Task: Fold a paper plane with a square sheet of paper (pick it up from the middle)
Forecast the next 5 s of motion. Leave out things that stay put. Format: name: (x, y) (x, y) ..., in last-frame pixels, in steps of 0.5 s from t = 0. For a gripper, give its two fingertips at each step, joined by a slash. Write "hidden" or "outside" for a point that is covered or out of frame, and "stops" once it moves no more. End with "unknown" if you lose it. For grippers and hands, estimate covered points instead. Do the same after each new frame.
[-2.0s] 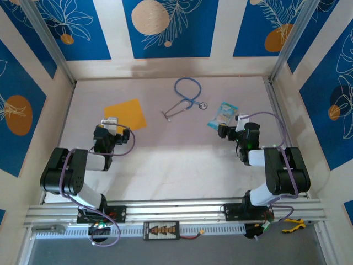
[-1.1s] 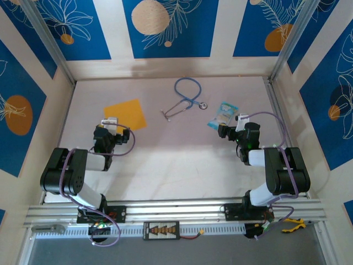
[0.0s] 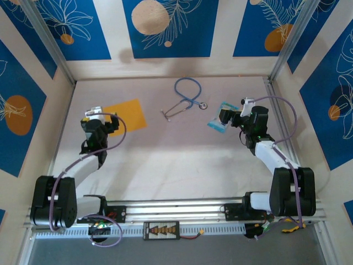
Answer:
orange square paper sheet: (125, 117) (125, 117) (125, 117) (126, 122) (129, 127) (142, 138) (148, 147) (148, 146) (150, 145) (162, 158) (165, 162)
robot's left gripper: (91, 118)/(111, 114) (112, 105)/(129, 100) (125, 113)/(137, 107) (127, 124)/(138, 118) (130, 135)/(140, 131) (146, 147)/(156, 145) (139, 145)/(154, 143) (140, 148)/(154, 147) (143, 148)/(155, 146) (159, 158)/(171, 158) (147, 145)/(167, 146)
robot's right gripper: (224, 110)/(241, 111) (210, 112)/(222, 117) (194, 119)/(207, 124) (192, 121)/(206, 128) (196, 126)/(210, 133) (202, 128)/(216, 137) (203, 135)/(215, 144) (198, 144)/(211, 152) (198, 143)/(212, 152) (198, 143)/(212, 152) (209, 135)/(225, 145)

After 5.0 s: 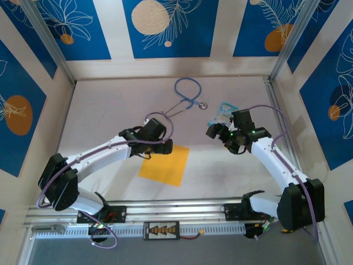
robot's left gripper: (147, 145)/(167, 146) (153, 154)/(169, 156) (155, 155)/(171, 160) (156, 159)/(172, 164) (156, 160)/(172, 164) (153, 159)/(170, 163) (155, 160)/(172, 164) (157, 160)/(172, 164) (159, 161)/(171, 163) (158, 159)/(167, 160) (161, 156)/(167, 157)
robot's right gripper: (209, 135)/(225, 145) (204, 140)/(218, 150) (204, 143)/(218, 154) (203, 143)/(217, 154) (204, 144)/(218, 155) (204, 144)/(218, 155) (205, 148)/(218, 160) stops

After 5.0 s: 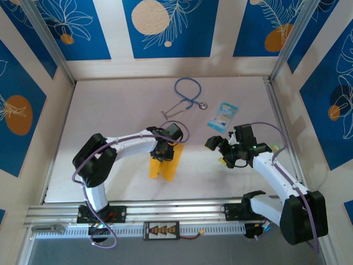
orange square paper sheet: (166, 158) (173, 155) (178, 151) (183, 148) (181, 151) (179, 153) (177, 155) (175, 156) stops
robot's left gripper: (161, 157)/(167, 157) (167, 153)/(174, 153) (174, 147)/(179, 145) (178, 147)/(182, 145) (175, 154)/(179, 151) (171, 156)/(176, 153) (166, 156)/(174, 153) (162, 157)/(170, 154) stops
robot's right gripper: (207, 147)/(219, 159) (208, 144)/(220, 156) (208, 141)/(220, 153) (207, 136)/(217, 147) (205, 139)/(214, 149) (200, 144)/(210, 154) (198, 148)/(208, 156) (196, 148)/(206, 156) stops

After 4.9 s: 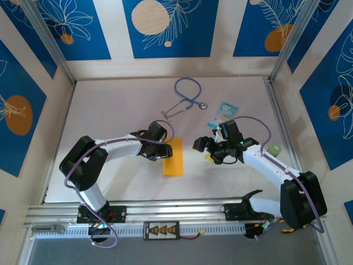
robot's left gripper: (160, 156)/(170, 155) (160, 157)/(170, 155) (160, 157)/(170, 155) (160, 157)/(170, 155) (160, 157)/(170, 156) (160, 157)/(170, 156) (160, 158)/(170, 156) (160, 158)/(170, 156) (160, 158)/(170, 156) (161, 156)/(171, 155) (173, 147)/(173, 147)
robot's right gripper: (194, 149)/(205, 157) (193, 151)/(204, 158) (193, 151)/(204, 158) (193, 152)/(205, 160) (193, 155)/(194, 156) (190, 155)/(191, 155) (192, 154)/(193, 155) (183, 154)/(183, 154) (176, 155)/(176, 155) (178, 156)/(178, 156) (182, 154)/(182, 154)

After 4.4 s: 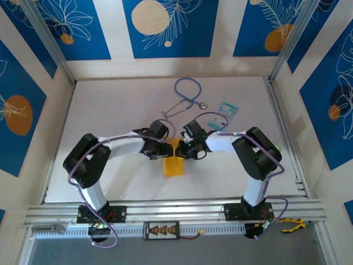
orange square paper sheet: (174, 156) (175, 156) (177, 155) (179, 154) stops
robot's left gripper: (160, 157)/(170, 155) (167, 149)/(170, 149) (177, 151)/(177, 151) (173, 159)/(173, 159) (173, 159)/(173, 159) (173, 164)/(173, 164) (174, 164)/(174, 164) (175, 168)/(175, 168) (173, 171)/(173, 171) (175, 169)/(175, 169) (171, 178)/(171, 178)
robot's right gripper: (177, 156)/(177, 156) (182, 154)/(182, 154) (182, 154)/(182, 154) (182, 154)/(183, 154) (183, 154)/(183, 154) (183, 155)/(183, 155) stops

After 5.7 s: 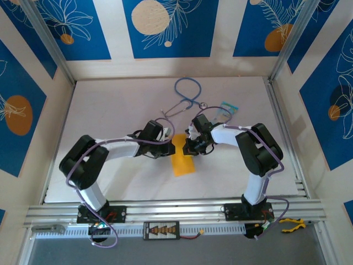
robot's left gripper: (175, 152)/(175, 152) (174, 157)/(174, 157) (173, 151)/(173, 151) (172, 148)/(172, 148) (172, 145)/(172, 145) (172, 143)/(172, 143) (168, 139)/(168, 139) (163, 135)/(163, 135) (173, 141)/(173, 141) (173, 152)/(174, 152) (173, 147)/(174, 147)

